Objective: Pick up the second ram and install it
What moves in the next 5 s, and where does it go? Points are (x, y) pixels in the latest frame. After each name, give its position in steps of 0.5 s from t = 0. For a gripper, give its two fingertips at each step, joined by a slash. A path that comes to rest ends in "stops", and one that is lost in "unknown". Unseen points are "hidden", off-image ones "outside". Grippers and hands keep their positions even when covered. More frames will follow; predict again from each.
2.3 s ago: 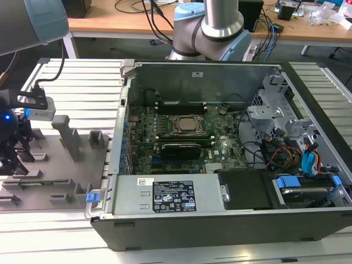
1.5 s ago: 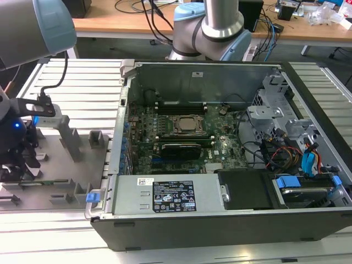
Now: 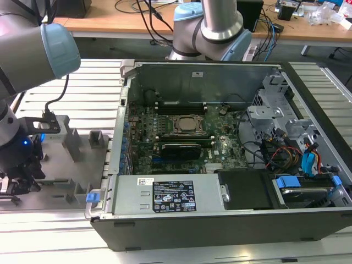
green RAM stick: (37, 184) (37, 184) (37, 184) (37, 184) (37, 184) (36, 183) (35, 182) (34, 180) (33, 179) (32, 178) (30, 175)
black robot gripper: (40, 177)/(35, 190) (39, 179)/(36, 188) (39, 181)/(36, 186) (38, 182)/(37, 185) (38, 182)/(37, 185) (37, 181)/(36, 184) (37, 180)/(35, 183) (35, 179)/(34, 182) (34, 178)/(33, 180) (33, 176)/(32, 179) (31, 174)/(30, 177)

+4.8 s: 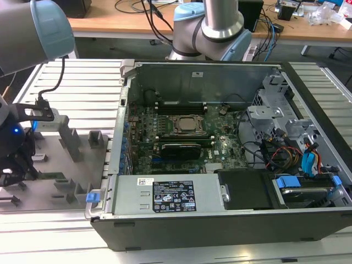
green RAM stick: (31, 177) (29, 174) (27, 172) (25, 170) (23, 167) (21, 165) (19, 163) (17, 160) (14, 158) (12, 154) (9, 151)
black robot gripper: (32, 175)/(31, 178) (30, 172)/(29, 175) (28, 170)/(27, 173) (26, 168)/(25, 170) (25, 165)/(23, 168) (23, 163)/(21, 166) (21, 160)/(19, 163) (18, 158)/(17, 161) (16, 156)/(15, 158) (13, 152)/(12, 155) (11, 149)/(10, 152)

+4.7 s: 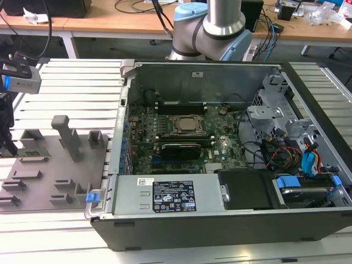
green RAM stick: (10, 153) (8, 150) (5, 147) (2, 143) (1, 137) (0, 130) (0, 122) (0, 116) (1, 110) (1, 105) (6, 101)
black robot gripper: (12, 151)/(11, 153) (10, 148)/(9, 151) (7, 145)/(6, 147) (4, 141)/(3, 144) (1, 135)/(1, 137) (0, 127)/(0, 130) (0, 120)/(0, 123) (1, 114)/(0, 117) (2, 109)/(1, 112) (2, 103)/(1, 106) (7, 100)/(6, 103)

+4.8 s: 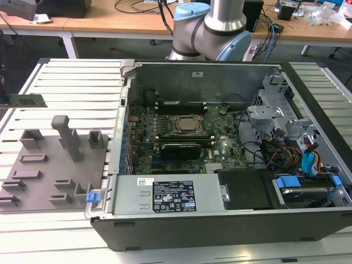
green RAM stick: (2, 101) (12, 101) (22, 101) (32, 101) (44, 101) (55, 101) (67, 101) (79, 101) (92, 101) (106, 101) (118, 101)
black robot gripper: (3, 100)/(2, 103) (13, 100)/(12, 103) (23, 100)/(22, 103) (33, 100)/(32, 103) (45, 100)/(44, 103) (57, 100)/(56, 103) (69, 100)/(68, 103) (81, 100)/(80, 103) (93, 100)/(92, 103) (106, 100)/(106, 103) (119, 100)/(118, 103)

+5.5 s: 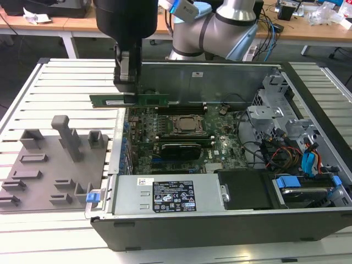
green RAM stick: (129, 101) (141, 98) (153, 95) (163, 93) (169, 93) (179, 93) (188, 98) (195, 103) (196, 106) (197, 109) (197, 112)
black robot gripper: (130, 100)/(130, 102) (142, 97)/(142, 99) (154, 94)/(154, 96) (165, 91)/(164, 94) (171, 92)/(170, 95) (180, 92)/(180, 95) (189, 96)/(189, 99) (196, 101)/(196, 104) (197, 104)/(197, 107) (198, 107)/(198, 110) (199, 111)/(199, 113)

